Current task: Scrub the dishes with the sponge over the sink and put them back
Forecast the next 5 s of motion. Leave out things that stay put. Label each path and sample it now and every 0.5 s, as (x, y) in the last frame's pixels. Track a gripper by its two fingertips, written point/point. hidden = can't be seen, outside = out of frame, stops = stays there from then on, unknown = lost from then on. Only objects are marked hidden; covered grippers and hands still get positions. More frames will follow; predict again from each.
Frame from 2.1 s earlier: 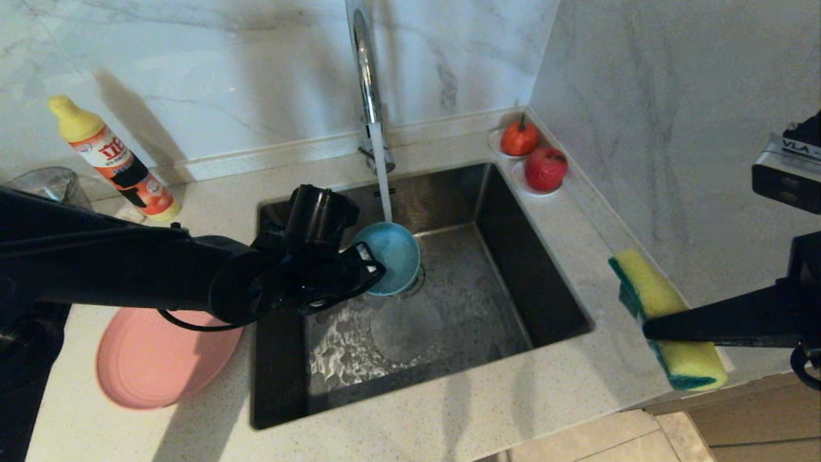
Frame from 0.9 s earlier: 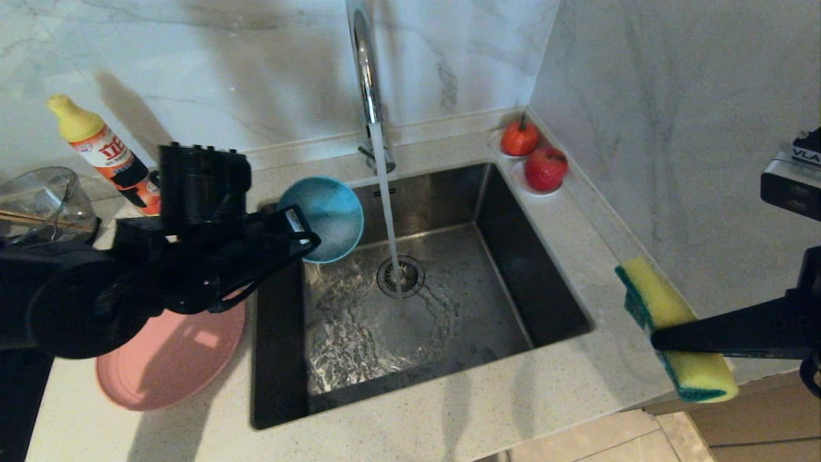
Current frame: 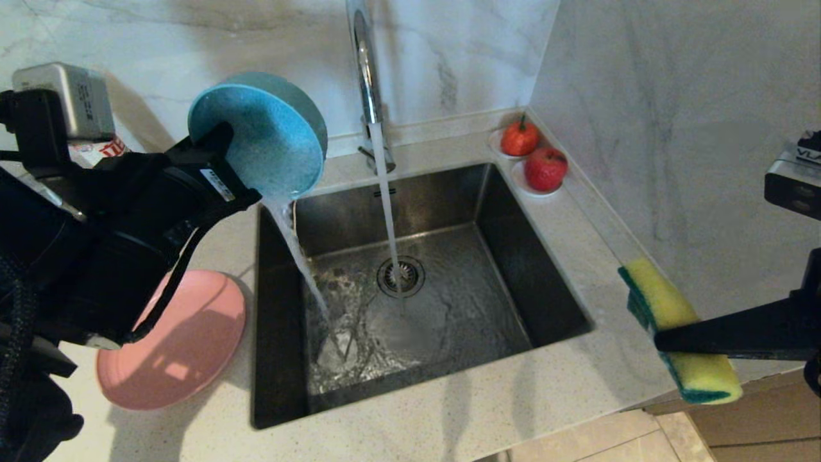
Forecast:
blue bowl: (258, 136) (219, 94) (188, 66) (199, 92) (249, 178) (230, 239) (92, 325) hidden hidden hidden hidden
yellow and green sponge: (679, 331) (671, 334) (668, 336) (672, 342) (680, 367) (678, 375) (661, 376) (650, 369) (639, 363) (629, 360) (627, 361)
robot's left gripper: (226, 129)/(228, 129) (191, 79)/(194, 79) (147, 42)/(151, 42) (151, 61)/(154, 61) (217, 168)/(220, 168) (202, 239)/(205, 238) (65, 329)/(68, 328) outside outside outside outside
robot's right gripper: (665, 348)/(665, 349) (658, 348)/(659, 349) (655, 351)/(656, 351) (661, 358)/(662, 359) (669, 384)/(669, 384) (666, 389)/(667, 389) (651, 391)/(652, 391) (654, 389)/(655, 389) (637, 376)/(638, 376) (622, 373)/(622, 374) (619, 375)/(620, 376)

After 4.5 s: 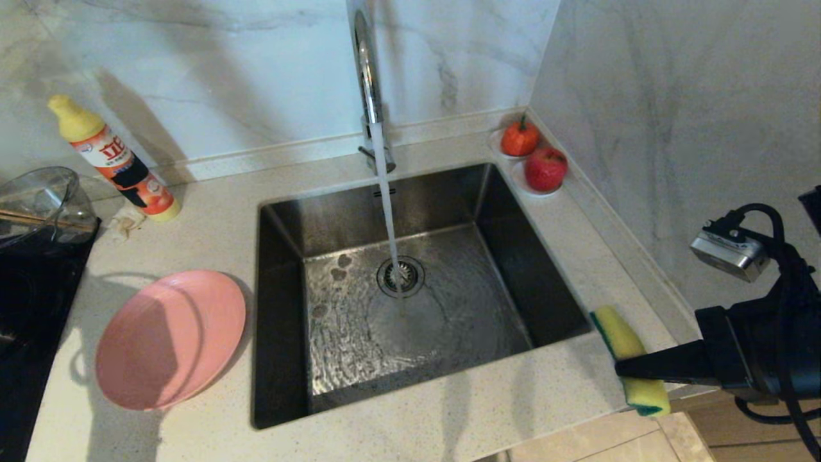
yellow and green sponge: (629, 361) (627, 361) (627, 361) (629, 363) (630, 365) (631, 372) (631, 375) stops
robot's left gripper: outside outside outside outside outside outside outside outside (65, 325)/(84, 313) (77, 350)/(122, 315) (87, 363)/(138, 321)
robot's right gripper: (621, 374)/(622, 374) (619, 375)/(620, 376) (619, 372)/(620, 372) (620, 373)/(621, 373) (623, 376)/(624, 376) (625, 385)/(626, 385) stops

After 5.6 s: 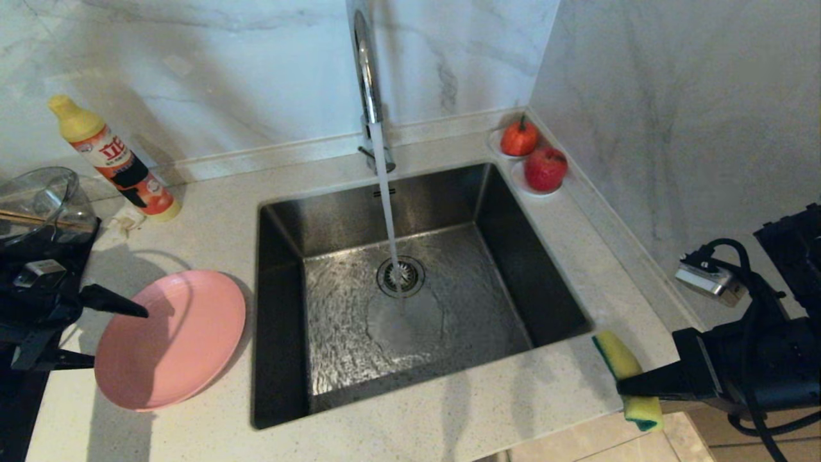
pink plate: (171, 339) (172, 339) (174, 339) (175, 339) (185, 335) (177, 289) (148, 271) (127, 324) (124, 338) (129, 336) (133, 335)
yellow and green sponge: (629, 381) (630, 382) (631, 383) (632, 384) (635, 384) (638, 386) (640, 388) stops
robot's left gripper: (105, 361)/(148, 312) (108, 357)/(149, 304) (120, 346)/(151, 287) (123, 342)/(151, 283) (130, 329)/(144, 299) (134, 321)/(134, 320) (89, 312)/(90, 311) (49, 364)/(50, 363) (47, 371)/(49, 370) (58, 362)/(67, 358) (46, 356)/(94, 335)
robot's right gripper: (622, 392)/(623, 393) (624, 392)/(625, 392) (626, 396)/(627, 396) (626, 395)/(627, 396) (629, 393)/(630, 394) (632, 398)/(633, 399) (634, 398)/(635, 399) (640, 398)/(641, 398) (642, 396)/(643, 397) (640, 399)/(641, 399) (637, 403)/(638, 403)

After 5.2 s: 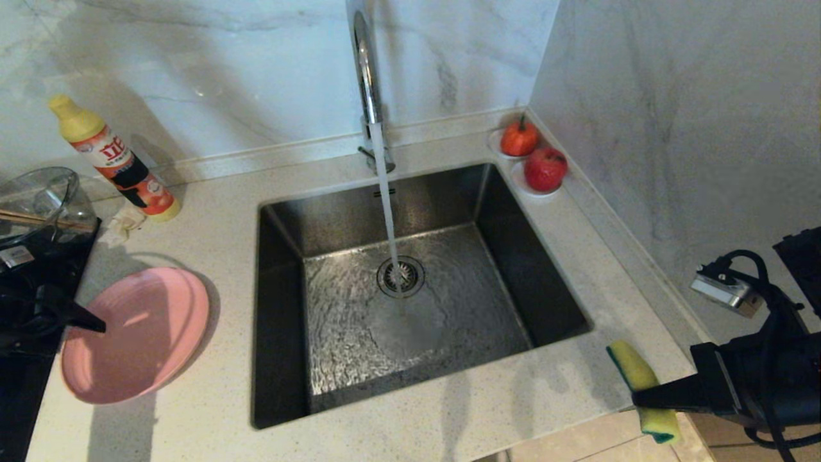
pink plate: (135, 335) (133, 336) (133, 336) (145, 333) (160, 323) (167, 291) (170, 253) (245, 231) (325, 217) (370, 239) (396, 260)
robot's left gripper: (54, 352)/(105, 326) (61, 356)/(118, 324) (70, 357)/(126, 323) (83, 352)/(116, 331) (100, 343)/(101, 343) (88, 328)/(89, 328) (93, 282)/(94, 282) (181, 244)/(182, 243) (265, 239)/(266, 238) (311, 254)/(312, 254) (348, 275)/(349, 274)

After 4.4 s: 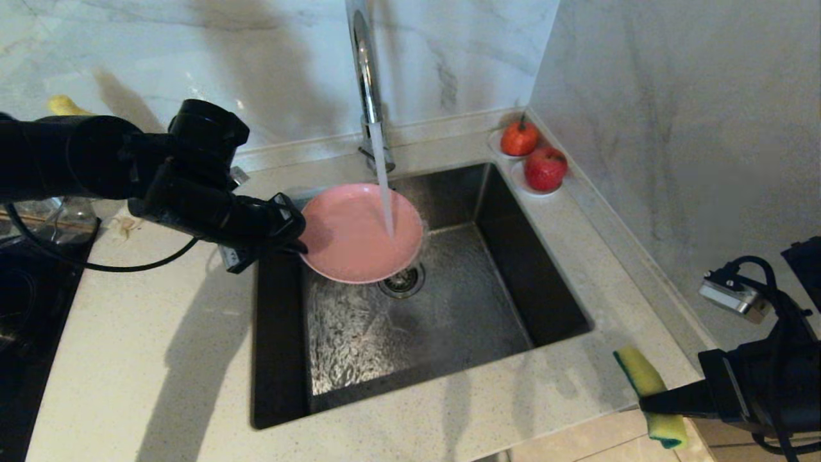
pink plate: (361, 234) (394, 256) (376, 254) (325, 219) (293, 179) (276, 135) (264, 120) (260, 123) (303, 135) (346, 147) (387, 159)
yellow and green sponge: (650, 398) (651, 403) (656, 412) (664, 425) (668, 433) (667, 434) (679, 435) (724, 441) (726, 421) (729, 400) (718, 378)
robot's left gripper: (302, 250)/(302, 249) (345, 273)/(346, 272) (322, 268)/(322, 268) (262, 227)/(263, 227) (220, 184)/(221, 184) (196, 140)/(197, 140) (174, 133)/(175, 133) (146, 127)/(147, 127) (133, 118)/(134, 118) (201, 142)/(202, 142) (288, 144)/(289, 144)
robot's right gripper: (645, 409)/(646, 409) (645, 414)/(646, 414) (649, 420)/(650, 420) (658, 437)/(659, 437) (663, 448)/(664, 448) (663, 449)/(664, 450) (673, 450)/(674, 450) outside (749, 459)/(749, 460) (777, 446)/(776, 446) (726, 403)/(725, 402)

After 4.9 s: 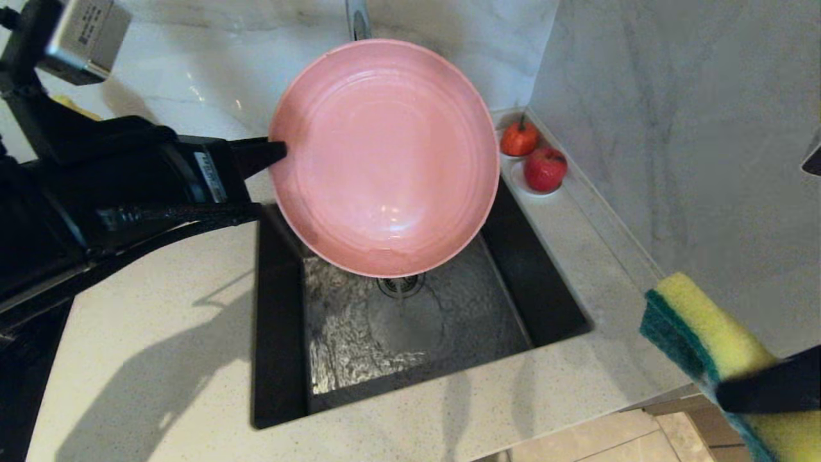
pink plate: (384, 158) (405, 166) (427, 175) (441, 182) (449, 187) (457, 192) (457, 204) (457, 216) (460, 225) (463, 208) (459, 210)
yellow and green sponge: (731, 382) (630, 350) (528, 317) (477, 306) (461, 310) (444, 314) (456, 284) (469, 255) (464, 276) (442, 307) (427, 316)
robot's left gripper: (279, 144)/(280, 145) (330, 160)/(331, 160) (342, 159)/(343, 159) (351, 161)/(352, 161) (361, 173)/(363, 173) (368, 173)/(369, 174) (365, 183)/(366, 184) (363, 197)/(364, 197) (364, 192)/(365, 193) (360, 178)/(362, 178) (357, 180)/(358, 181)
robot's right gripper: (738, 413)/(737, 412) (611, 334)/(612, 334) (508, 309)/(510, 309) (456, 332)/(458, 332) (450, 319)/(452, 319) (433, 332)/(435, 332) (437, 306)/(438, 306) (457, 267)/(459, 268) (451, 291)/(453, 291) (425, 326)/(427, 327) (413, 330)/(414, 330)

